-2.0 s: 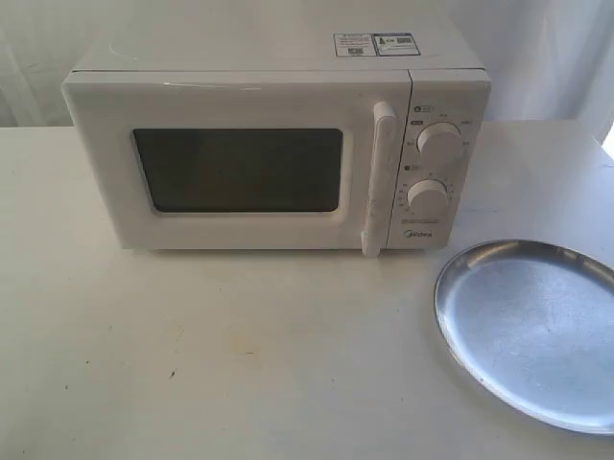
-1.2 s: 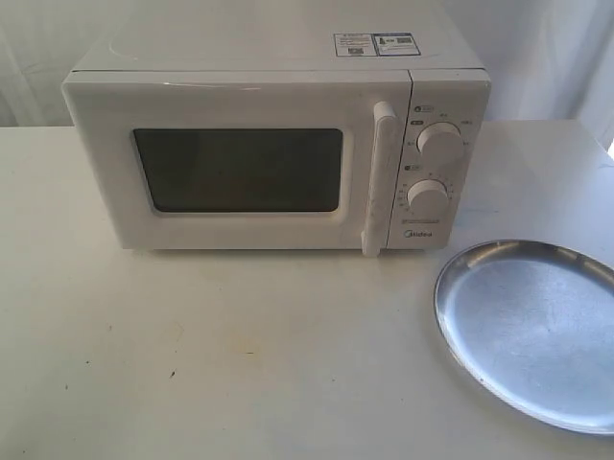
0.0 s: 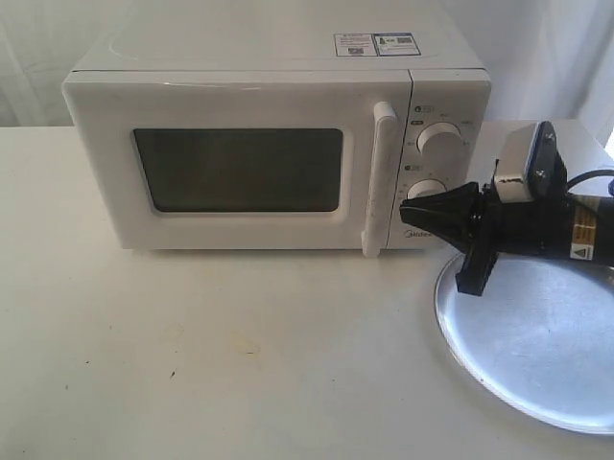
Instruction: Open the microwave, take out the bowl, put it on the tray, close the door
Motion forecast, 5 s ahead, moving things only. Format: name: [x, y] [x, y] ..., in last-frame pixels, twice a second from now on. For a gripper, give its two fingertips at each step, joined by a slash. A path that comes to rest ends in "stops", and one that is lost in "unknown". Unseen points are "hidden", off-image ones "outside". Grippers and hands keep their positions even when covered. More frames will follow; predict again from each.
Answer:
white microwave door: [241, 164] [241, 164] [241, 164] [241, 164] [241, 164] [240, 179] [235, 199] [234, 202] [234, 202] [233, 203] [157, 233]
robot's right gripper: [401, 212]/[401, 212] [418, 190]/[418, 189] [365, 213]/[392, 175] [351, 200]/[361, 187] [348, 202]/[358, 188] [351, 201]/[361, 187] [326, 267]/[329, 248] [330, 289]/[335, 252] [340, 272]/[340, 271] [478, 93]/[478, 93] [294, 252]/[294, 251]

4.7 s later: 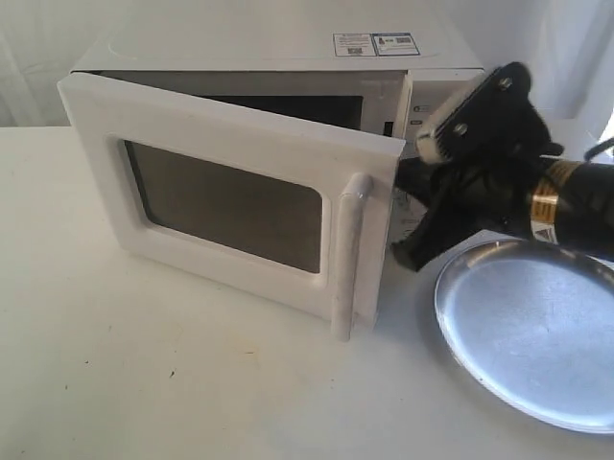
white microwave door: [233, 203] [106, 253] [57, 274] [59, 275] [59, 275] [59, 275] [59, 275] [59, 275] [59, 275] [59, 275] [73, 277]
cream ceramic bowl: hidden [259, 155] [259, 155] [254, 153] [266, 161] [401, 235] [483, 280] hidden [517, 281] stops
robot's right gripper: [402, 164]/[402, 164] [312, 226]/[312, 226] [240, 197]/[243, 184] [237, 203]/[250, 157] [206, 183]/[207, 178] [364, 329]/[364, 321] [499, 304]/[499, 297] [457, 267]/[462, 258] [440, 287]/[457, 252] outside outside

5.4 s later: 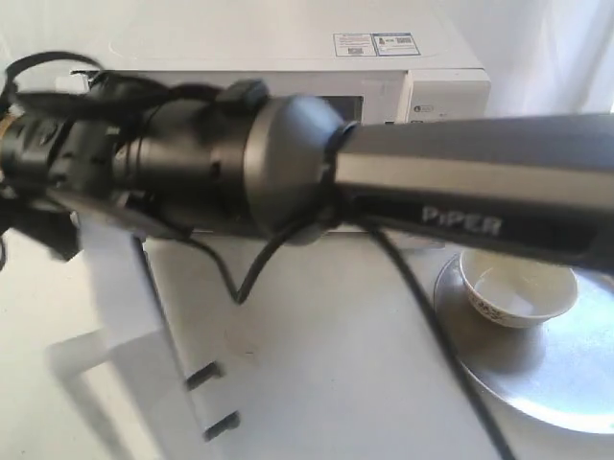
white microwave door: [131, 286] [236, 196] [239, 188] [240, 185] [240, 183] [240, 175] [240, 167] stops
robot's right gripper: outside [209, 44]/[209, 44] [267, 62]/[267, 61] outside [298, 45]/[298, 45] [344, 30]/[344, 30] [398, 27]/[398, 27] [479, 20]/[479, 20] outside outside outside

